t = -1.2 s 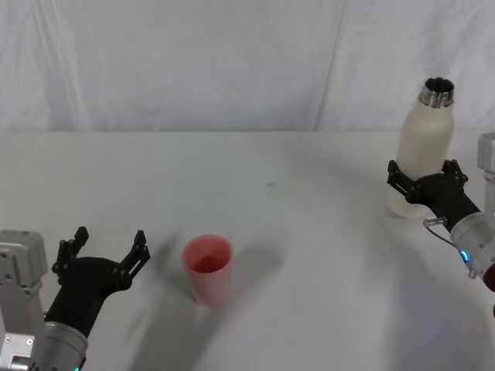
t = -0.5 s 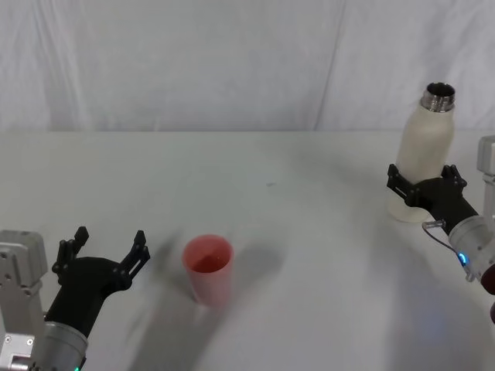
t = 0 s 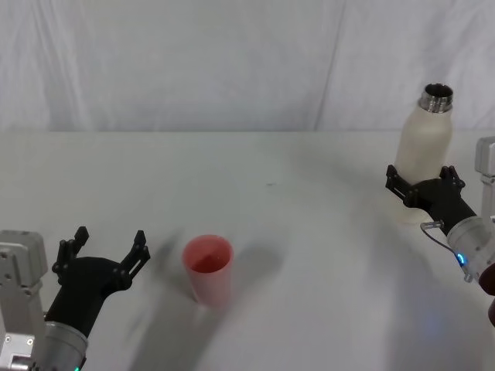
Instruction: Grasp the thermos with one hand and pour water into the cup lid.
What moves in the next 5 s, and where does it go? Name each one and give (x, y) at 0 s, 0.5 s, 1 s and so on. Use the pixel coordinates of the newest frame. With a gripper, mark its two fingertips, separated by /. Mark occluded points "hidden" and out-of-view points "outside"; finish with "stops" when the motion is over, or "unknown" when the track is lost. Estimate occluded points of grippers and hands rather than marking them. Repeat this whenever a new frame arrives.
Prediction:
robot's right gripper: (390, 164)/(430, 159) (389, 165)/(431, 160) (389, 165)/(431, 160) (387, 161)/(429, 155) (387, 166)/(429, 159) (392, 174)/(434, 167) (402, 186)/(445, 177) (389, 200)/(433, 190) (370, 211)/(414, 197) (357, 216)/(400, 201) (352, 226)/(394, 209)

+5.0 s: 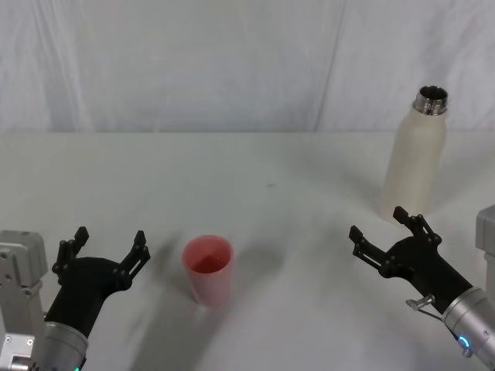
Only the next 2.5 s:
robot's right gripper: (352, 226)/(394, 209) (346, 235)/(386, 217) (340, 233)/(380, 215) stops

